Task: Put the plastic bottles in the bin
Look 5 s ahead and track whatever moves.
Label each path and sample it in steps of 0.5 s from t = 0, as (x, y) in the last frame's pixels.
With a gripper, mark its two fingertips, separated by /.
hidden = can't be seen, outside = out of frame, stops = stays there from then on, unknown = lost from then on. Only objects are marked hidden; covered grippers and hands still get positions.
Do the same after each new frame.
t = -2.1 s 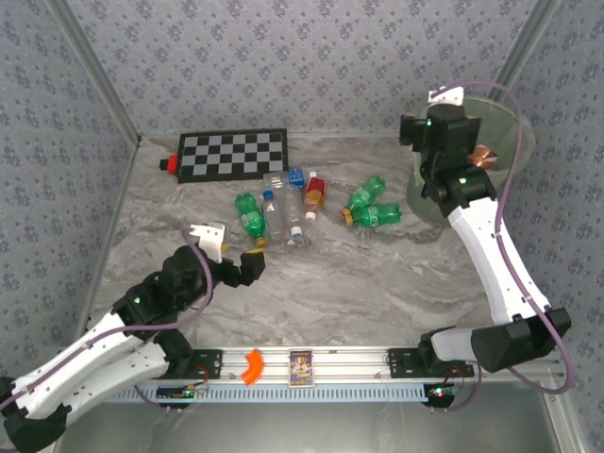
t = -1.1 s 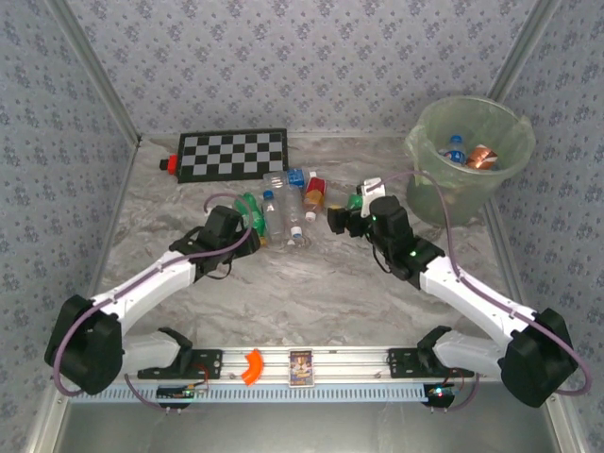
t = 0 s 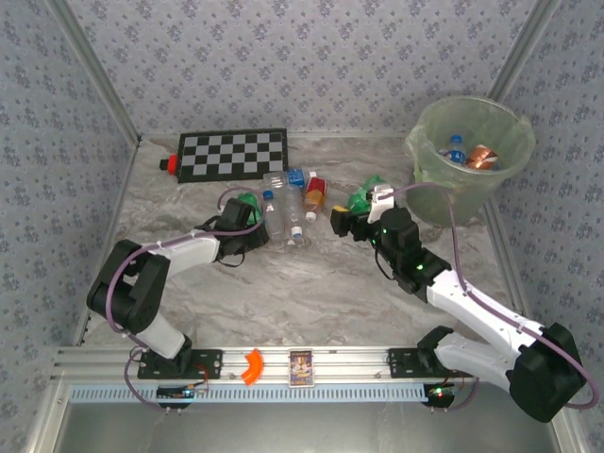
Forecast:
green bottle with yellow cap: (251, 216) (256, 214) (262, 211) (267, 209) (271, 215) (275, 216) (307, 203) (401, 149) (443, 128) (471, 116) hidden
robot's left gripper: (247, 241)/(261, 235) (249, 242)/(258, 239) (244, 232)/(252, 230) (259, 236)/(267, 238) (263, 242)/(271, 245) (260, 244)/(270, 248) (242, 237)/(273, 246) (237, 244)/(267, 251) (232, 248)/(260, 255) stops
robot's right gripper: (337, 207)/(370, 201) (337, 207)/(370, 201) (335, 209)/(368, 203) (314, 201)/(336, 197) (262, 203)/(279, 199) (260, 205)/(272, 203) (290, 192)/(303, 191) (388, 133)/(404, 139) (487, 103)/(500, 119) (491, 97)/(498, 117) (482, 91)/(500, 125)

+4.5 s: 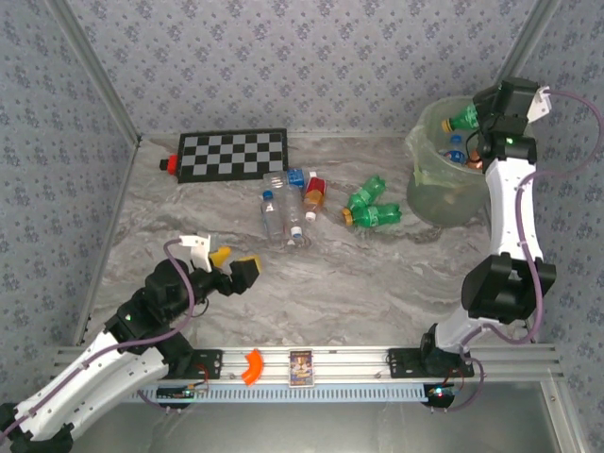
green bottle with yellow cap: (375, 215) (375, 215) (375, 215) (375, 215) (375, 215) (375, 215) (376, 215) (381, 214) (386, 214) (396, 205) (425, 165)
robot's left gripper: (230, 250)/(257, 257) (231, 252)/(258, 259) (235, 255)/(263, 259) (241, 257)/(271, 261) (240, 247)/(269, 250) (236, 245)/(266, 247) (237, 245)/(268, 248) (237, 244)/(267, 247) (236, 245)/(267, 248) stops
robot's right gripper: (491, 97)/(498, 117) (482, 91)/(500, 125) (453, 94)/(479, 124) (371, 146)/(405, 160) (349, 188)/(382, 198) (363, 203)/(392, 216) (364, 220)/(390, 232) (367, 235)/(388, 245) (370, 239)/(386, 246) (375, 235)/(383, 238) (356, 214)/(366, 215)

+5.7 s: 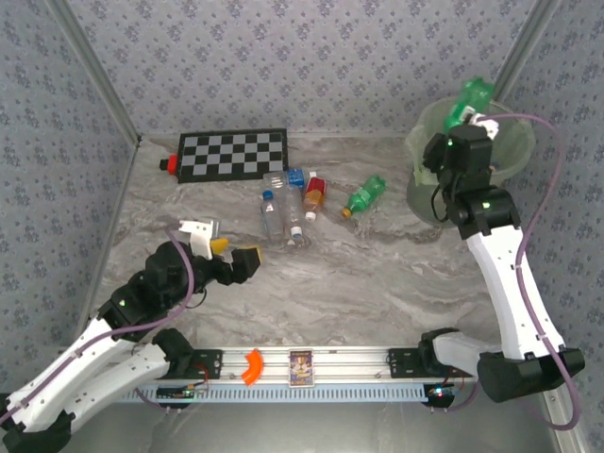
green bottle with yellow cap: (466, 109) (492, 117) hidden (454, 136) hidden (454, 136) stops
green bottle with yellow cap: (364, 195) (364, 195) (364, 195) (364, 195) (364, 195) (364, 195) (364, 195) (364, 195) (363, 193) (361, 190) (361, 182)
robot's left gripper: (228, 242)/(258, 247) (225, 242)/(254, 249) (223, 244)/(253, 251) (222, 245)/(252, 251) (229, 250)/(260, 254) (246, 249)/(275, 253) (241, 239)/(270, 243) (225, 241)/(256, 244) stops
robot's right gripper: (440, 141)/(450, 147) (469, 136)/(473, 146) (470, 101)/(477, 129) (449, 91)/(466, 125) (411, 118)/(439, 143) (363, 158)/(398, 169) (345, 185)/(378, 192) (347, 204)/(368, 211) (347, 206)/(362, 212) (352, 207)/(360, 211) (349, 198)/(358, 202)

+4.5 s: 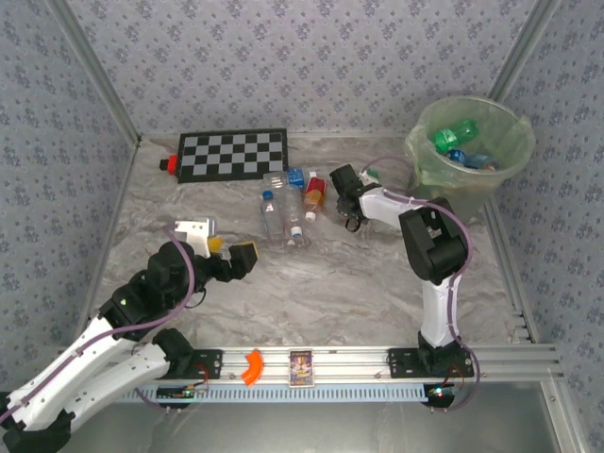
green bottle with yellow cap: (361, 190) (361, 182) (375, 134) (468, 115) (508, 111) (497, 129) (478, 150) stops
robot's left gripper: (222, 241)/(253, 244) (222, 242)/(253, 244) (223, 241)/(254, 243) (231, 236)/(262, 240) (232, 235)/(262, 239) (229, 234)/(260, 239) (232, 236)/(263, 240) (242, 241)/(274, 243) (252, 242)/(278, 240) (256, 231)/(282, 227) (256, 230)/(277, 228)
robot's right gripper: (352, 207)/(360, 211) (349, 198)/(358, 201) (362, 163)/(372, 166) (447, 133)/(457, 139) (481, 127)/(487, 136) (475, 119)/(494, 152) (448, 114)/(476, 142) (389, 156)/(424, 169) (353, 199)/(385, 201) (353, 210)/(384, 209) (354, 211)/(385, 210)

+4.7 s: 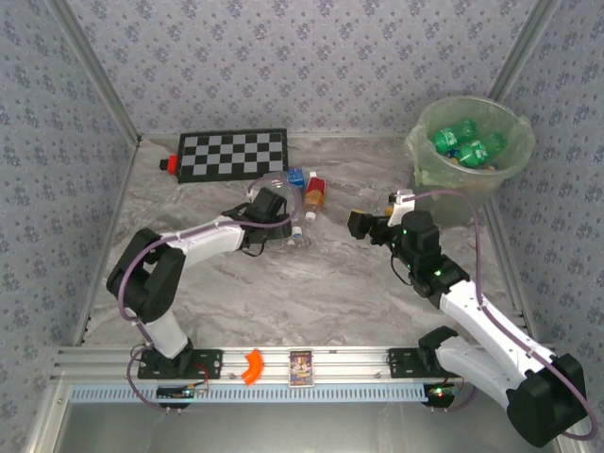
clear bottle with blue cap: hidden hidden (262, 214) (269, 218) (273, 220) (277, 222) (297, 213) (380, 163) (457, 131) (483, 114) (488, 123)
robot's left gripper: (258, 228)/(282, 224) (258, 230)/(275, 228) (251, 232)/(266, 230) (253, 236)/(269, 238) (251, 239)/(267, 245) (251, 244)/(266, 250) (241, 242)/(272, 254) (239, 242)/(269, 252) (241, 244)/(269, 255) (240, 249)/(267, 259) (237, 251)/(264, 262)
robot's right gripper: (354, 211)/(385, 210) (354, 210)/(385, 210) (351, 211)/(382, 210) (338, 207)/(360, 208) (282, 197)/(295, 197) (269, 200)/(277, 199) (299, 181)/(306, 182) (405, 128)/(414, 131) (477, 94)/(490, 97) (484, 81)/(496, 79) (464, 93)/(473, 89)

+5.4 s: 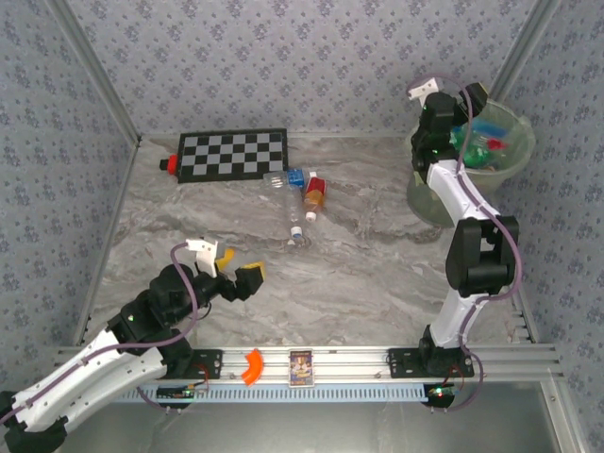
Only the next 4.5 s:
clear bottle with blue cap: (488, 137) (476, 128) (467, 138) stops
robot's left gripper: (234, 252)/(262, 263) (231, 253)/(259, 263) (232, 253)/(260, 261) (234, 253)/(263, 261) (234, 253)/(263, 261) (234, 253)/(264, 261) (235, 253)/(265, 261) (234, 252)/(264, 260) (241, 249)/(272, 257) (239, 240)/(272, 243)
robot's right gripper: (449, 108)/(479, 91) (440, 98)/(477, 84) (463, 101)/(488, 101) (479, 123)/(493, 127) (483, 136)/(500, 143) (485, 125)/(500, 130) (483, 130)/(493, 134) (463, 125)/(472, 130) (465, 119)/(483, 128) (406, 143)/(442, 153)

